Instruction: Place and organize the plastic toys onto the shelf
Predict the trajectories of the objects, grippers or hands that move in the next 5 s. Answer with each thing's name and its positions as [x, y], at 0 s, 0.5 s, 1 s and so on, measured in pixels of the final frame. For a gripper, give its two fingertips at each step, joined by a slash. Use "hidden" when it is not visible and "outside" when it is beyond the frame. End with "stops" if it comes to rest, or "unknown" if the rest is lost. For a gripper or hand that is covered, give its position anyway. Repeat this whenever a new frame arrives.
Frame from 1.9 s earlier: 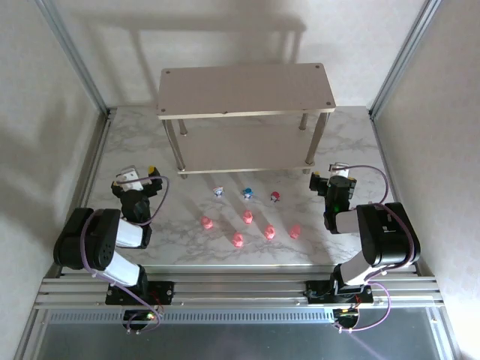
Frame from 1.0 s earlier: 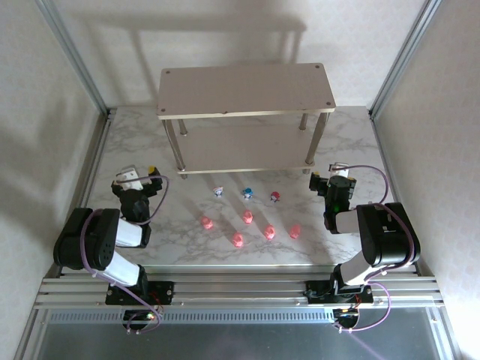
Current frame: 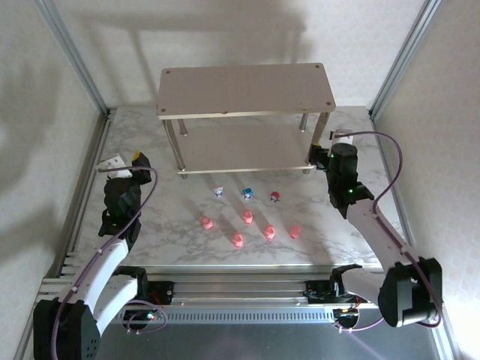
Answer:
robot's left gripper: [121, 158]/[137, 152] [131, 168]/[146, 163] [137, 168]/[152, 164] [138, 169]/[154, 165] [139, 169]/[154, 166] [140, 170]/[155, 167] [140, 169]/[155, 166] [140, 169]/[155, 166] [140, 169]/[155, 166] [140, 168]/[154, 165] [139, 166]/[154, 162]
robot's right gripper: [318, 146]/[342, 149] [287, 191]/[305, 191] [272, 199]/[287, 200] [267, 196]/[281, 198] [266, 196]/[280, 198] [267, 192]/[280, 195] [268, 194]/[279, 196] [269, 193]/[279, 195] [270, 193]/[278, 194] [273, 190]/[280, 189] [275, 167]/[282, 165]

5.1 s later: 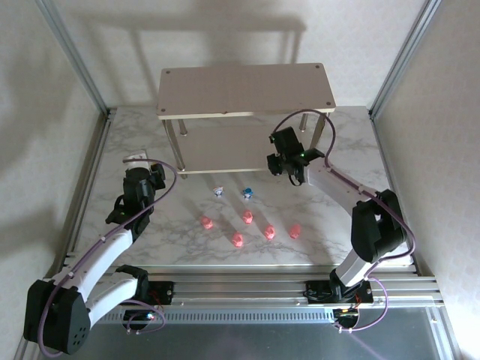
robot's right gripper: [274, 163]/[281, 162] [271, 162]/[277, 160] [269, 158]/[275, 156] [269, 155]/[275, 152] [267, 154]/[273, 151] [266, 155]/[274, 152] [266, 158]/[275, 154] [263, 159]/[277, 153] [266, 165]/[282, 158] [277, 172]/[285, 171] [279, 173]/[285, 174]

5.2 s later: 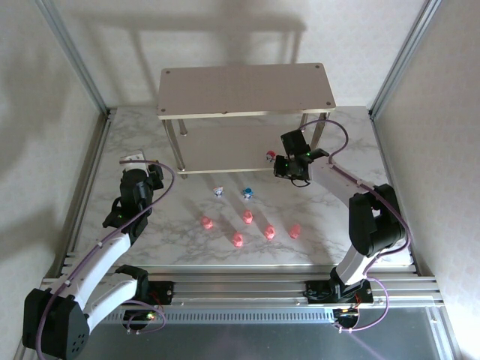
robot's right gripper: [279, 170]/[283, 171] [279, 170]/[281, 171] [277, 165]/[279, 166] [277, 163]/[279, 163] [278, 163]/[280, 163] [279, 162]/[281, 162] [280, 161]/[282, 162] [280, 158]/[282, 159] [280, 156]/[282, 157] [282, 155]/[285, 156] [282, 160]/[282, 160]

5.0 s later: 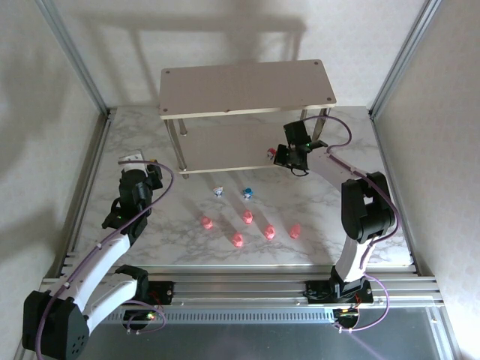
robot's left gripper: [135, 165]/[150, 161] [134, 164]/[149, 160] [134, 164]/[149, 160] [134, 164]/[149, 160] [133, 164]/[148, 160] [134, 164]/[149, 160] [134, 164]/[149, 160] [134, 164]/[149, 160] [175, 171]/[191, 171] [199, 180]/[214, 182] [206, 186]/[220, 189]
robot's right gripper: [282, 160]/[283, 160] [277, 160]/[277, 161] [277, 160]/[277, 160] [278, 160]/[278, 160] [279, 157]/[279, 158] [280, 154]/[280, 155] [280, 153]/[280, 153] [286, 151]/[294, 154] [289, 167]/[304, 170] [284, 185]/[299, 186] [281, 185]/[296, 186]

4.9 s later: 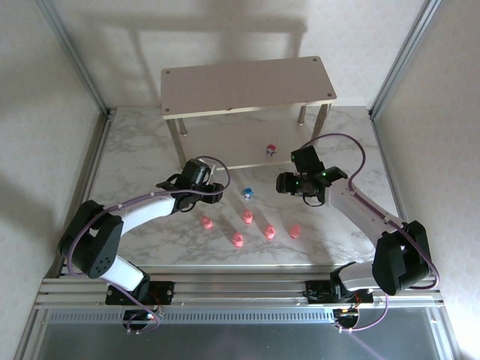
robot's left gripper: [204, 186]/[219, 189] [209, 188]/[222, 192] [211, 189]/[222, 193] [216, 187]/[224, 190] [218, 190]/[224, 192] [218, 170]/[224, 172] [210, 156]/[216, 159] stops

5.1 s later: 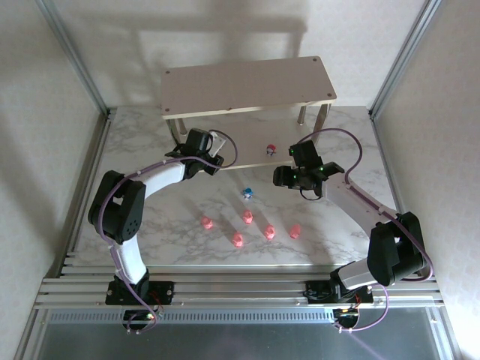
robot's left gripper: [212, 156]/[219, 160] [211, 155]/[219, 160] [207, 144]/[216, 148] [214, 146]/[223, 151] [216, 147]/[225, 153] [218, 147]/[224, 151] [218, 149]/[223, 152] [225, 151]/[230, 154] [230, 160]/[233, 163] [235, 164]/[238, 167] [238, 165]/[240, 169]
robot's right gripper: [278, 178]/[293, 180] [277, 177]/[292, 179] [277, 177]/[292, 179] [277, 176]/[291, 178] [277, 176]/[291, 178] [276, 176]/[291, 178] [277, 175]/[291, 177] [271, 174]/[285, 176] [255, 172]/[264, 175] [248, 163]/[253, 169] [243, 162]/[246, 169]

